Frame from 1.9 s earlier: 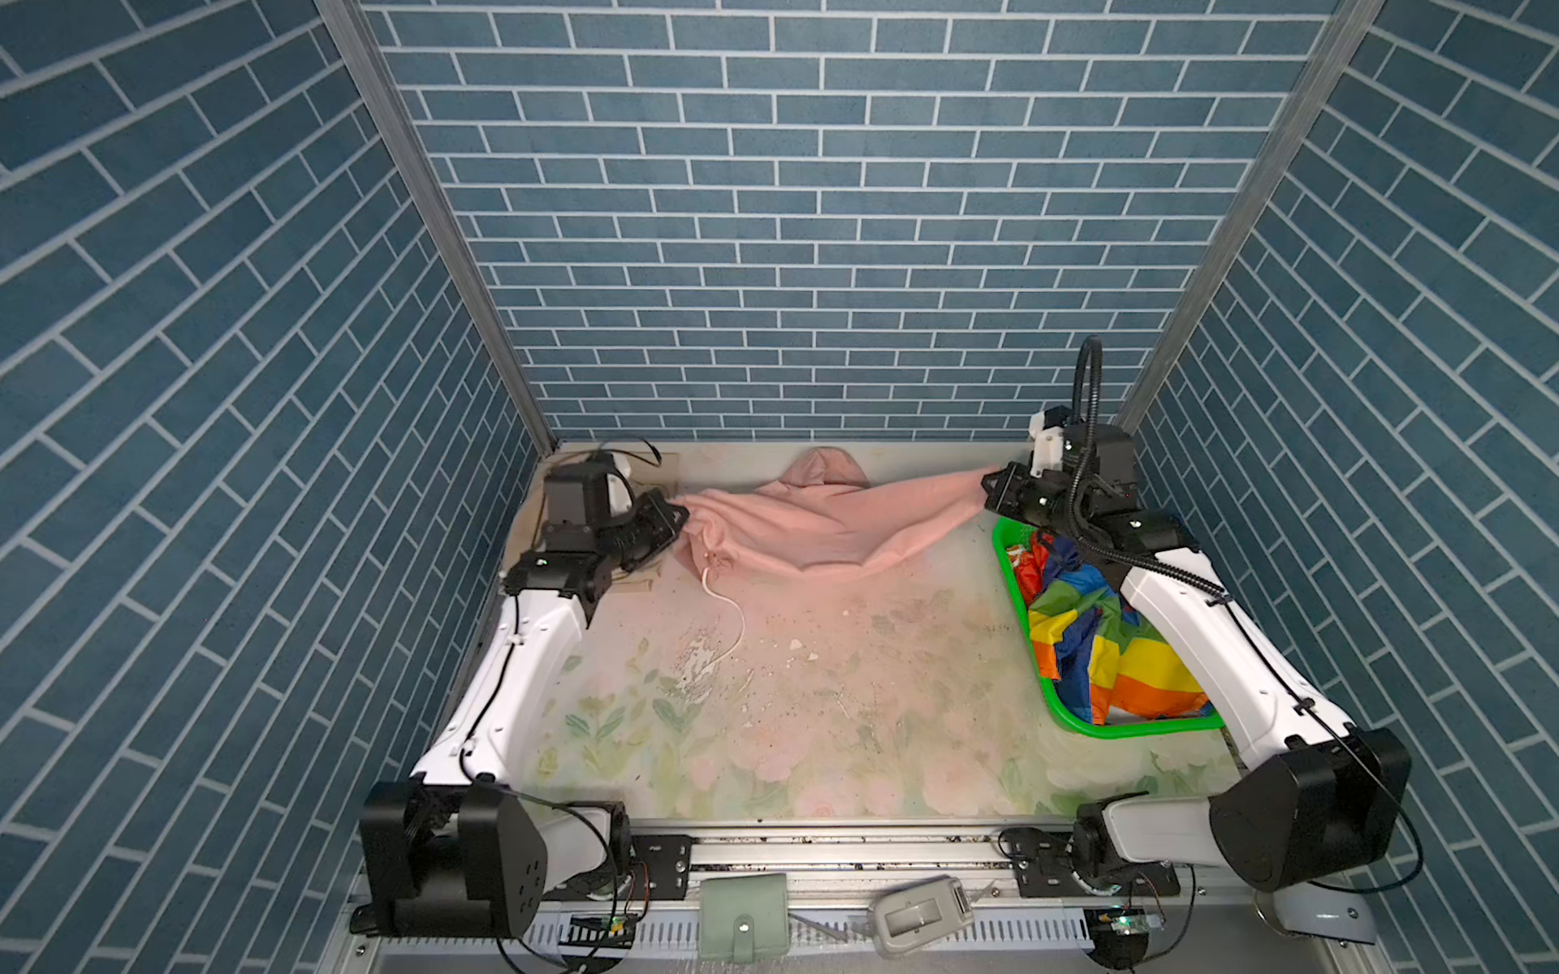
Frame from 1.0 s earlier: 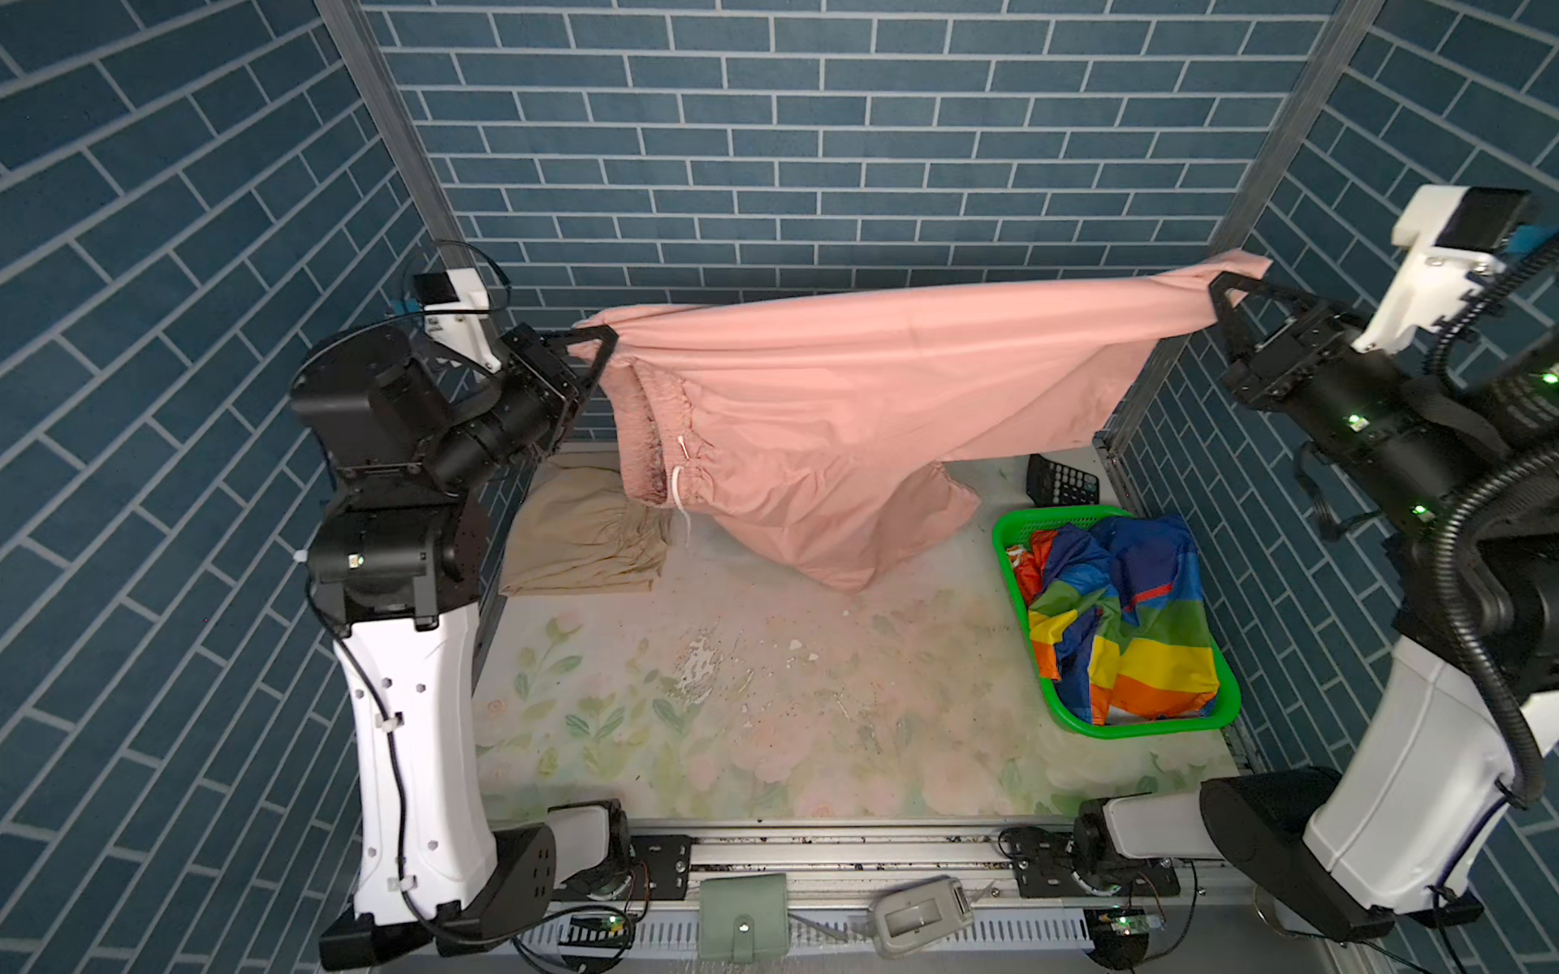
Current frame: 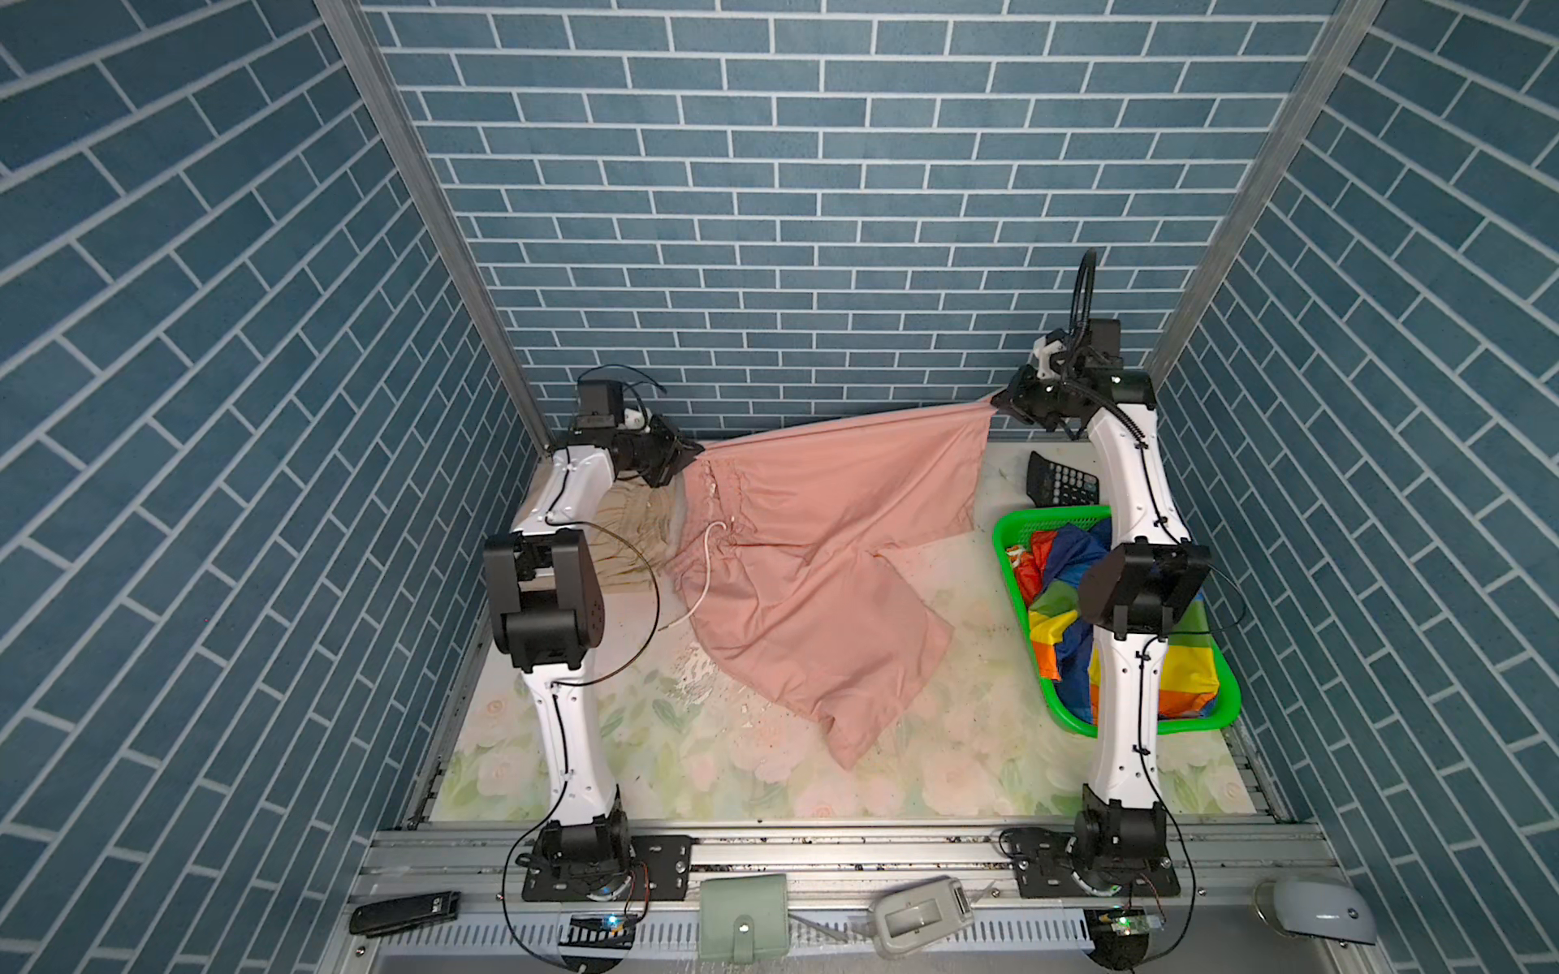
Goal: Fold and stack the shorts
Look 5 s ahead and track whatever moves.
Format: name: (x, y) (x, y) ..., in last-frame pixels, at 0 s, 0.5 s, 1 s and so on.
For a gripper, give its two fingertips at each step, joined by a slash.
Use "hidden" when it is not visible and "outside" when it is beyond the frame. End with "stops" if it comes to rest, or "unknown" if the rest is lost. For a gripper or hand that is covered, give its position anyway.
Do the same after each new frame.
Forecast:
pink drawstring shorts: (823, 555) (829, 434) (839, 473) (845, 512) (832, 540) (841, 494) (832, 522) (843, 526) (845, 528) (860, 526) (859, 524)
robot's left gripper: (699, 448)/(699, 447) (678, 334)/(679, 332) (643, 285)/(643, 284) (680, 408)/(681, 407) (711, 438)/(712, 437) (715, 418)/(715, 417) (705, 469)/(711, 451) (731, 505)/(734, 467) (779, 515)/(779, 484) (796, 511)/(795, 481) (832, 509)/(831, 480)
robot's right gripper: (994, 398)/(994, 398) (1087, 293)/(1087, 293) (1229, 242)/(1229, 242) (1035, 338)/(1035, 338) (999, 398)/(999, 398) (1017, 358)/(1017, 358) (984, 415)/(984, 415) (990, 413)/(990, 413) (993, 426)/(993, 426) (1013, 406)/(1013, 406) (1012, 398)/(1012, 398)

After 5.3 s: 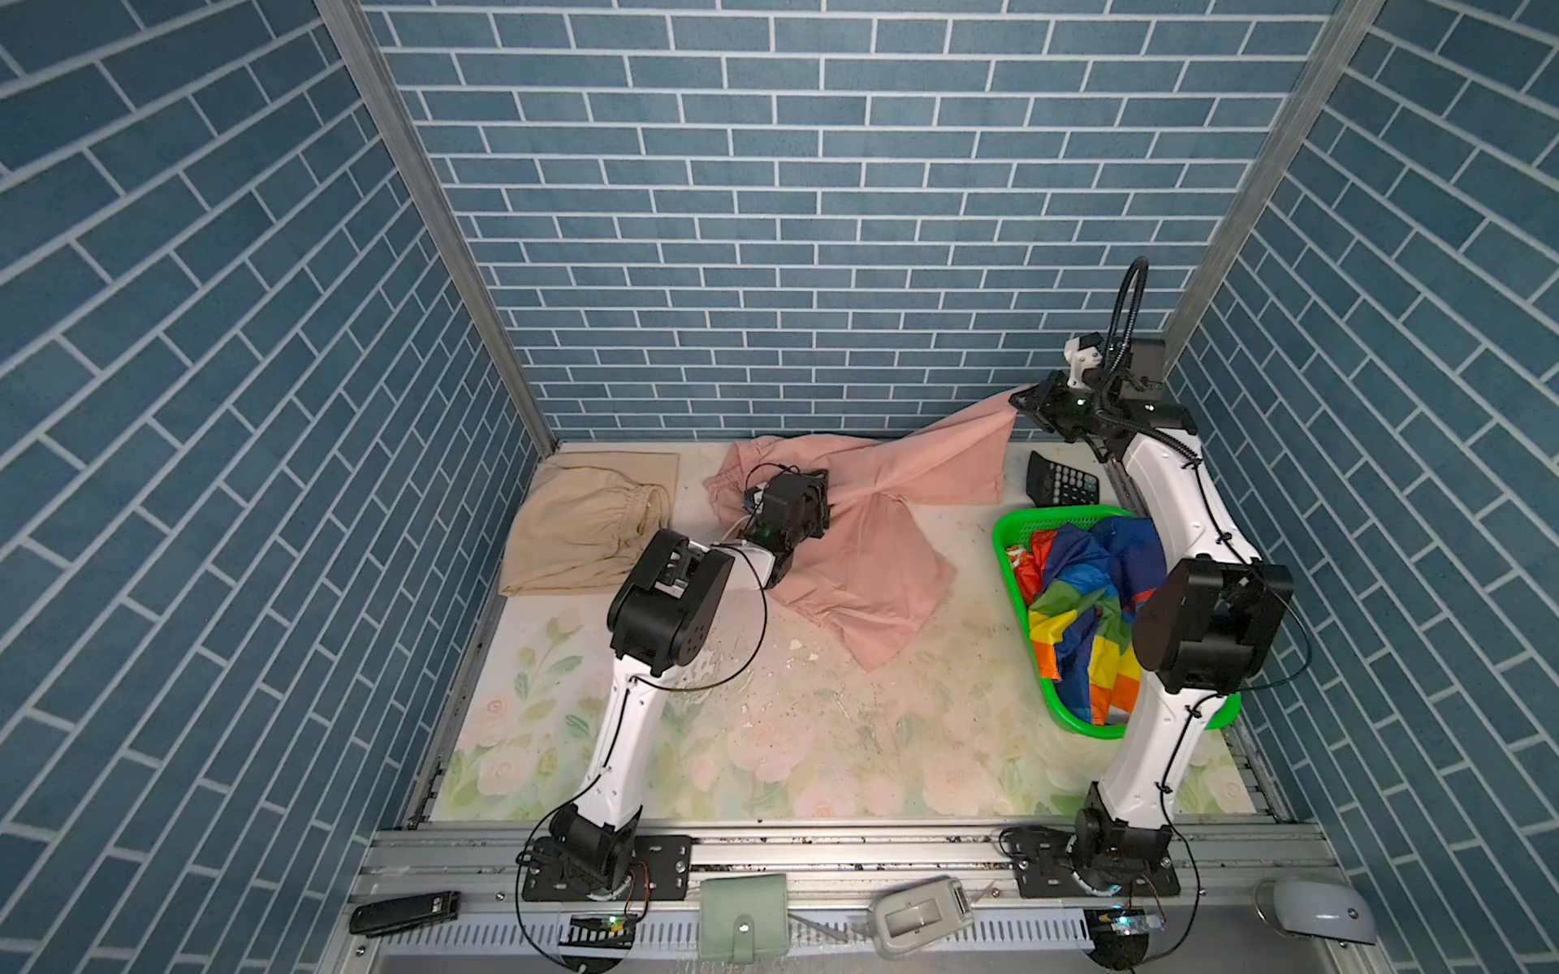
pink drawstring shorts: (857, 524) (862, 521) (848, 507) (822, 436) (855, 355) (817, 457) (824, 534) (845, 499) (828, 543) stops
robot's left gripper: (825, 493)/(824, 470) (769, 481)/(769, 465) (749, 428)/(749, 428) (711, 308)/(711, 308) (608, 188)/(609, 187) (674, 310)/(675, 309) (760, 462)/(760, 462) (756, 389)/(756, 388) (703, 456)/(704, 455) (695, 512)/(695, 511) (703, 546)/(703, 546)
robot's right gripper: (1011, 398)/(1011, 398) (1011, 397)/(1011, 397) (1009, 400)/(1009, 400) (1030, 356)/(1030, 356) (1241, 235)/(1241, 235) (1085, 274)/(1085, 274) (1008, 409)/(1008, 409) (1035, 360)/(1035, 360) (916, 553)/(916, 553) (904, 641)/(904, 641) (954, 597)/(954, 597)

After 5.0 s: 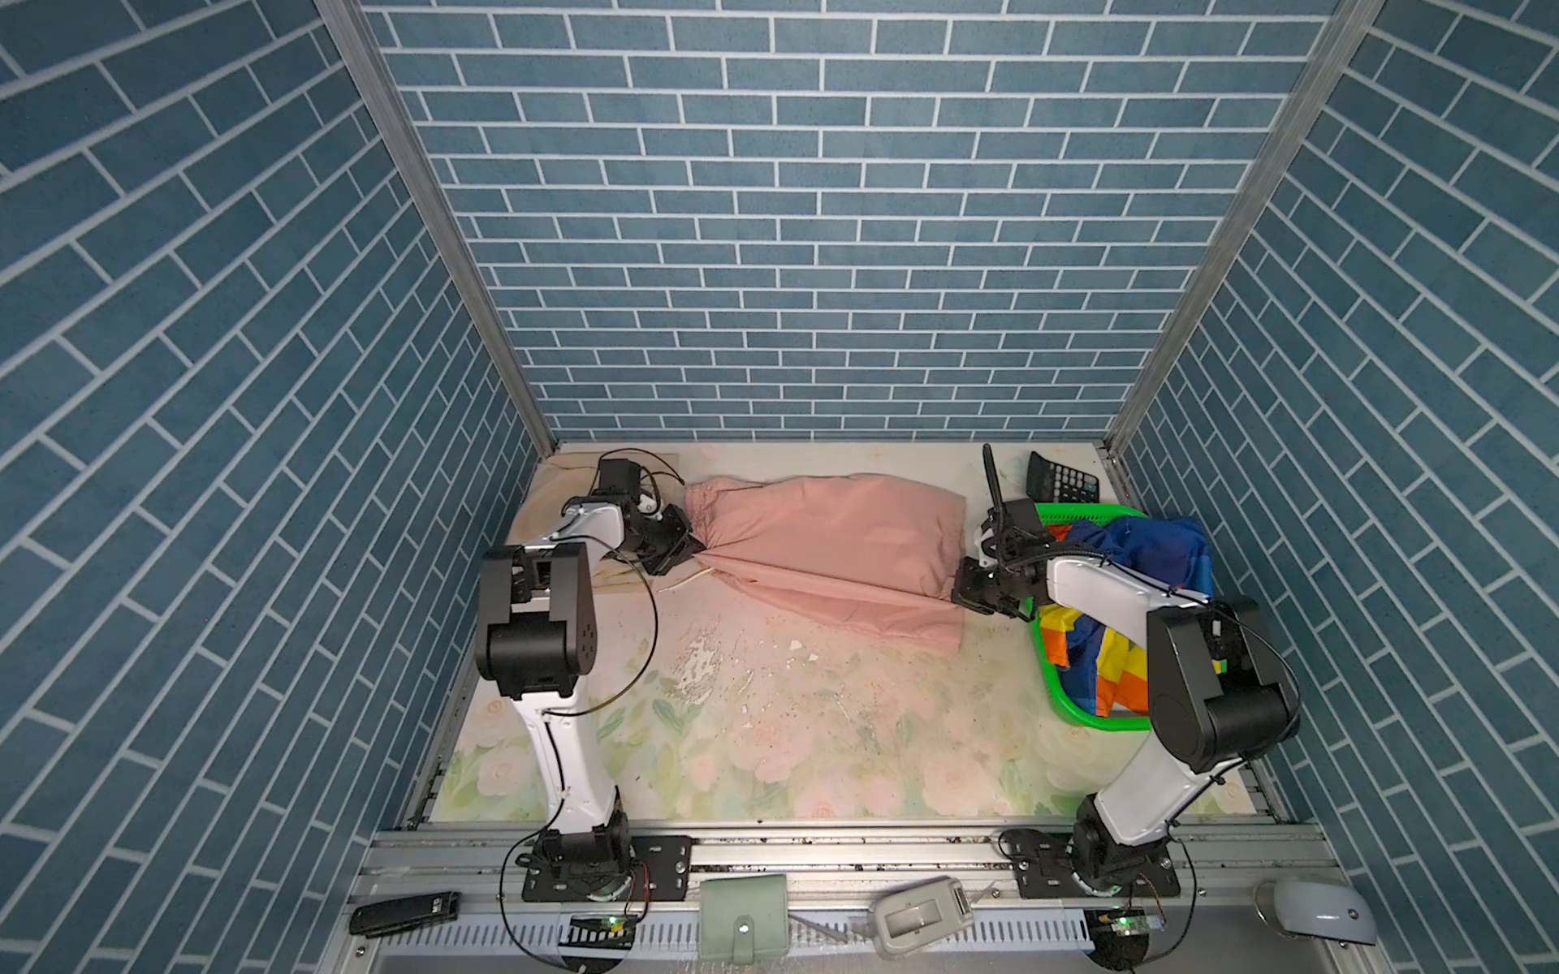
pink drawstring shorts: (833, 550) (835, 552) (835, 553) (835, 554) (834, 557) (829, 567) (822, 577) stops
robot's left gripper: (703, 546)/(703, 546) (696, 543)/(697, 542) (694, 562)/(702, 553) (650, 507)/(687, 478) (755, 544)/(790, 513) (741, 580)/(777, 548) (744, 560)/(783, 529) (722, 559)/(759, 527) (707, 563)/(742, 530) (709, 573)/(744, 541) (713, 586)/(754, 556)
robot's right gripper: (954, 597)/(954, 597) (949, 624)/(949, 624) (947, 647)/(949, 648) (936, 583)/(976, 593) (873, 596)/(914, 612) (907, 601)/(948, 619) (896, 580)/(940, 593) (816, 522)/(845, 543) (783, 498)/(803, 520) (871, 478)/(890, 502) (888, 452)/(915, 469)

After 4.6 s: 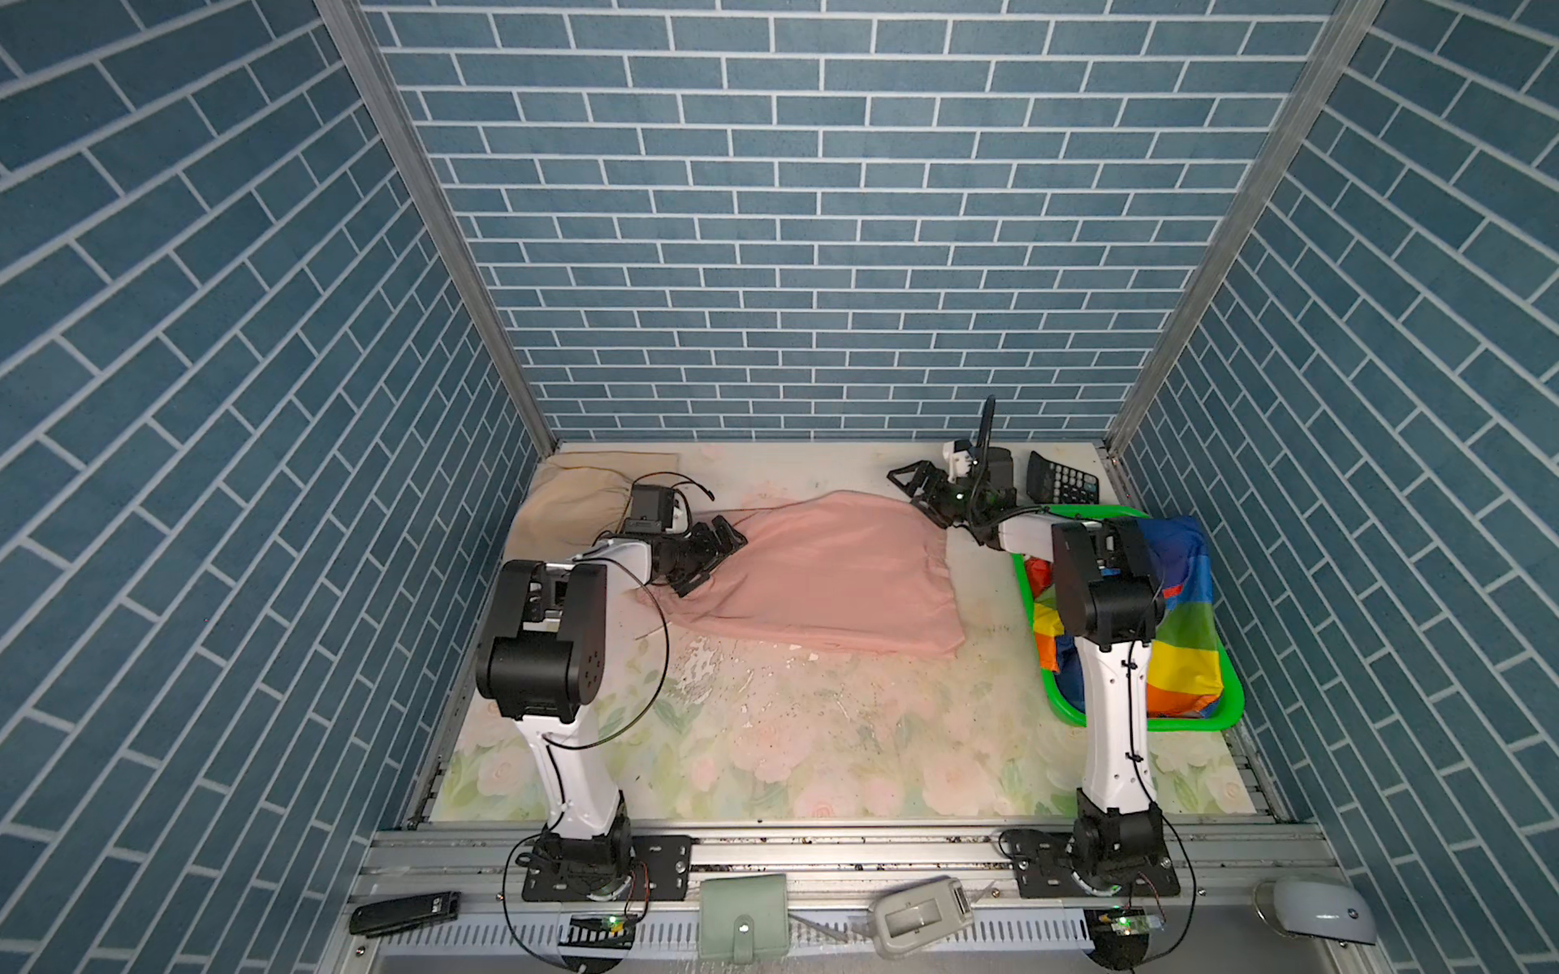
robot's left gripper: (712, 574)/(747, 542) (697, 577)/(743, 551) (646, 586)/(697, 563) (659, 595)/(702, 573) (700, 584)/(706, 582) (712, 587)/(717, 585) (717, 566)/(722, 565) (708, 556)/(713, 554) (684, 536)/(690, 536) (690, 532)/(696, 532) (697, 539)/(702, 539)
robot's right gripper: (887, 475)/(907, 499) (878, 460)/(906, 473) (869, 577)/(907, 584) (885, 588)/(924, 595) (895, 589)/(934, 599) (880, 593)/(919, 600) (796, 645)/(830, 642) (775, 655)/(813, 648) (795, 534)/(837, 534) (746, 512)/(781, 529) (744, 468)/(774, 491)

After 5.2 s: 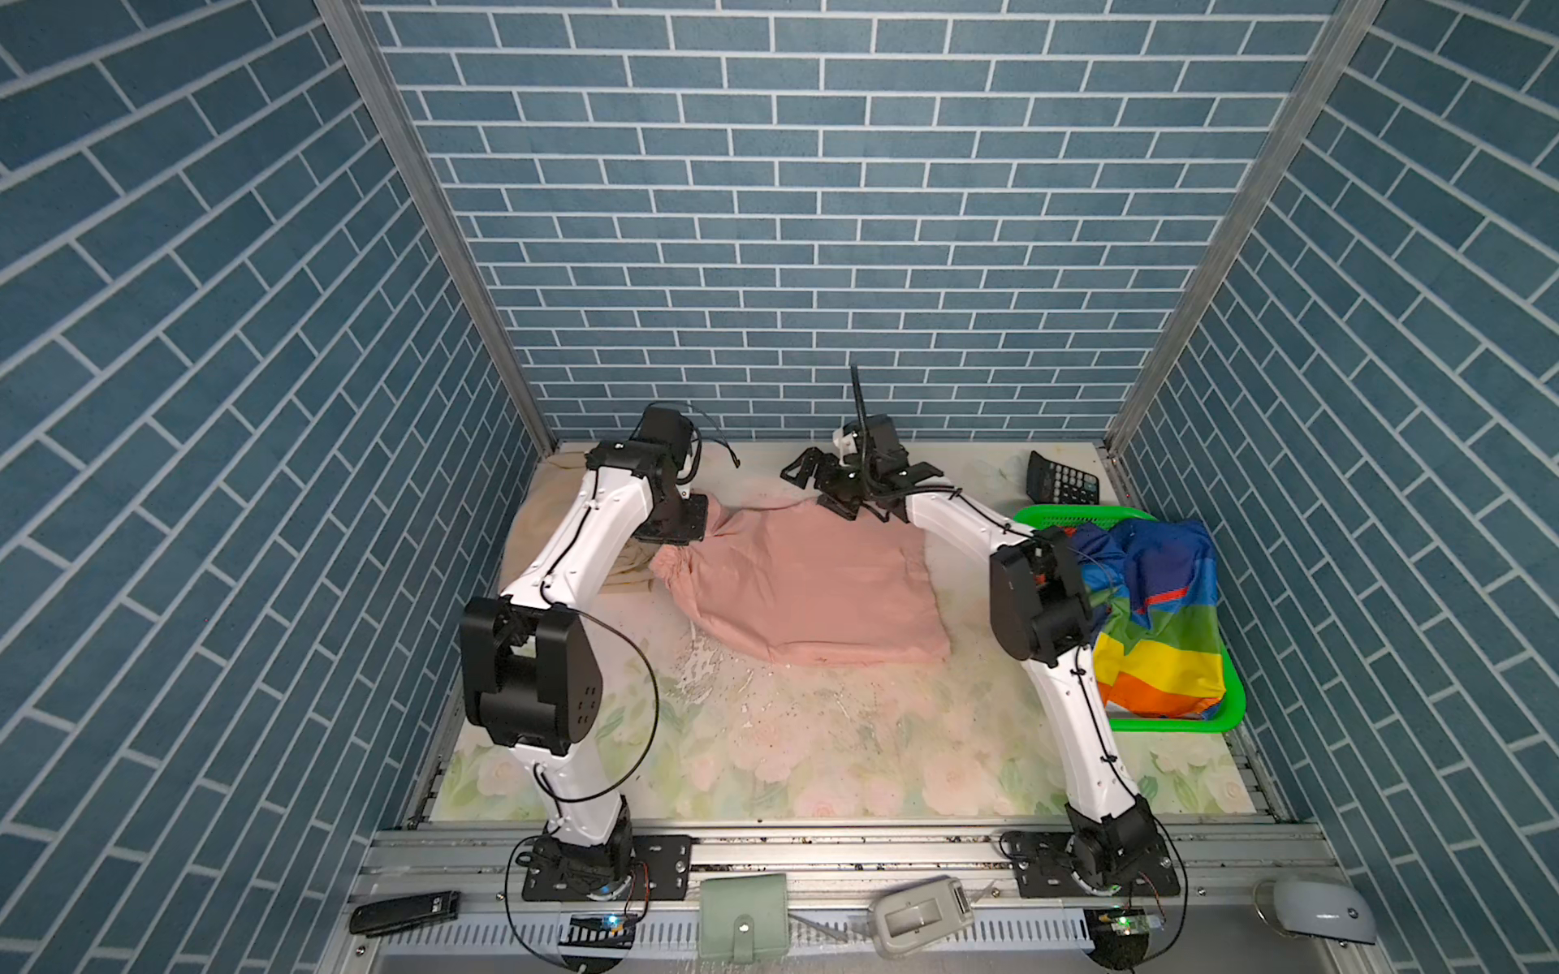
pink drawstring shorts: (806, 582) (789, 587) (818, 592) (824, 594) (829, 596) (831, 597) (831, 597) (831, 594) stops
robot's left gripper: (681, 536)/(687, 537) (672, 526)/(678, 526) (753, 529)/(758, 531) (800, 555)/(806, 556) (828, 558)/(855, 558) (746, 492)/(800, 479) (755, 535)/(804, 517) (761, 545)/(808, 524) (761, 549)/(807, 528) (776, 546)/(819, 523) (791, 544)/(828, 517)
robot's right gripper: (782, 473)/(815, 498) (859, 530)/(899, 548) (870, 584)/(912, 601) (868, 591)/(908, 607) (872, 603)/(912, 618) (865, 590)/(908, 603) (851, 624)/(897, 624) (866, 626)/(868, 626) (860, 575)/(861, 575) (882, 593)/(883, 593) (881, 598)/(906, 595)

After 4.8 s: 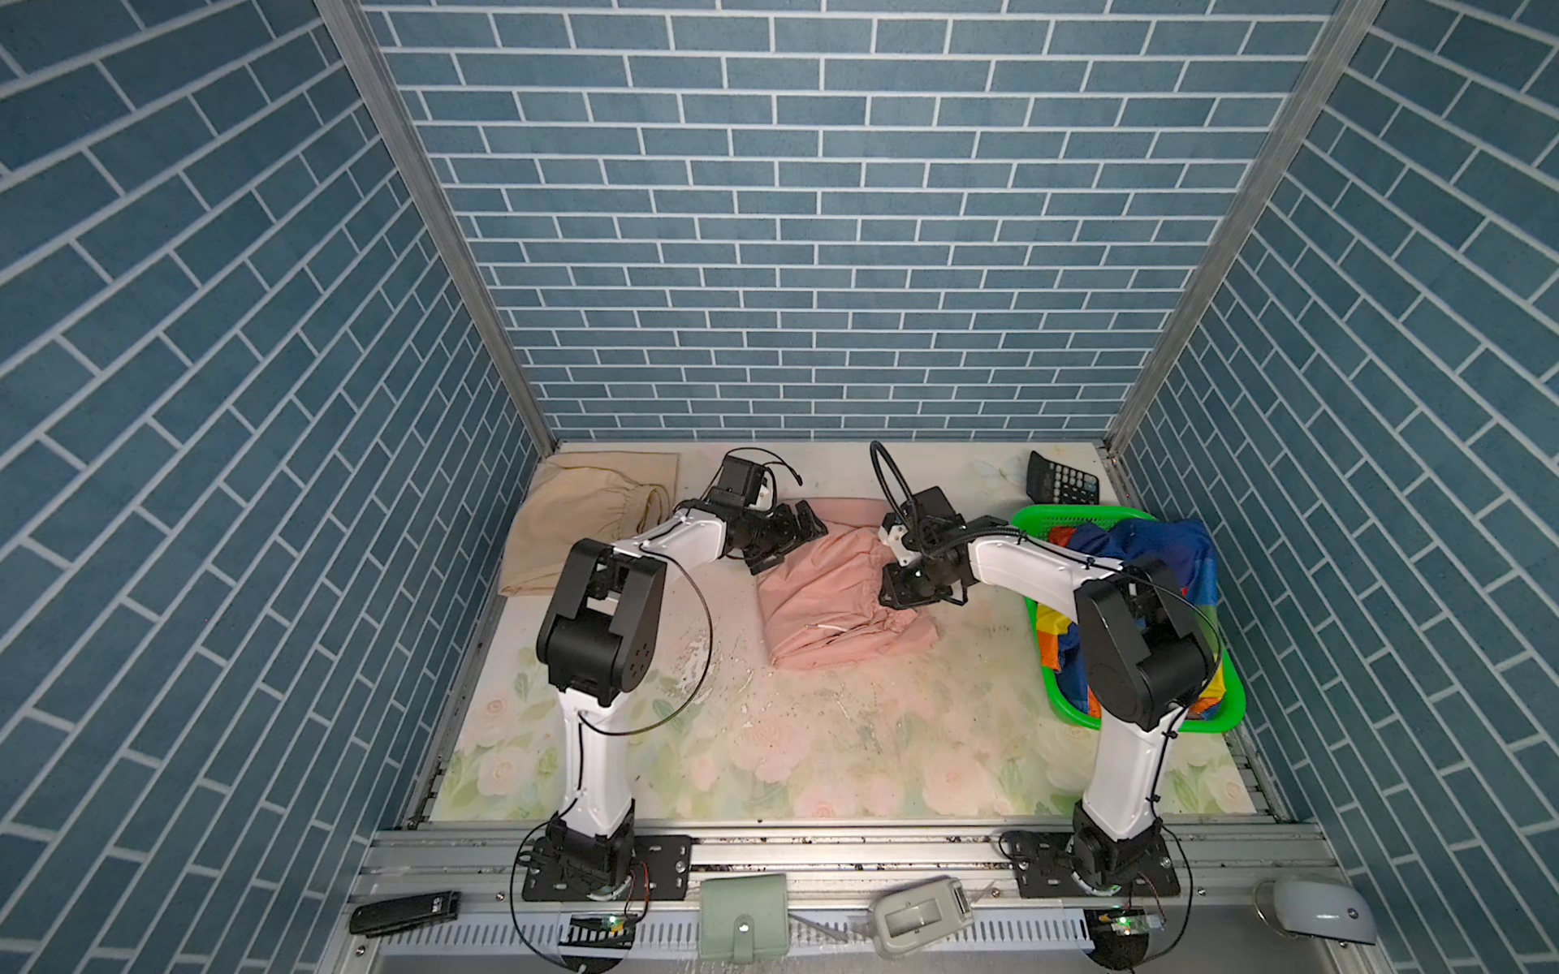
pink drawstring shorts: (840, 587) (840, 587) (837, 584) (833, 582) (833, 582) (833, 582) (825, 577) (774, 551) (725, 528) (683, 502) (650, 489)
robot's left gripper: (787, 555)/(826, 529) (784, 544)/(820, 515) (776, 537)/(808, 506) (755, 530)/(793, 505) (733, 587)/(778, 567) (762, 597)/(794, 583) (771, 581)/(773, 581) (722, 516)/(724, 517) (678, 485)/(679, 486) (661, 450)/(663, 451) (618, 437)/(619, 438)
robot's right gripper: (880, 601)/(894, 599) (814, 578)/(855, 575) (821, 611)/(858, 614) (855, 610)/(895, 613) (890, 598)/(934, 606) (896, 597)/(940, 606) (898, 595)/(942, 604) (888, 582)/(928, 595) (830, 544)/(870, 551) (801, 544)/(840, 549) (786, 547)/(825, 551)

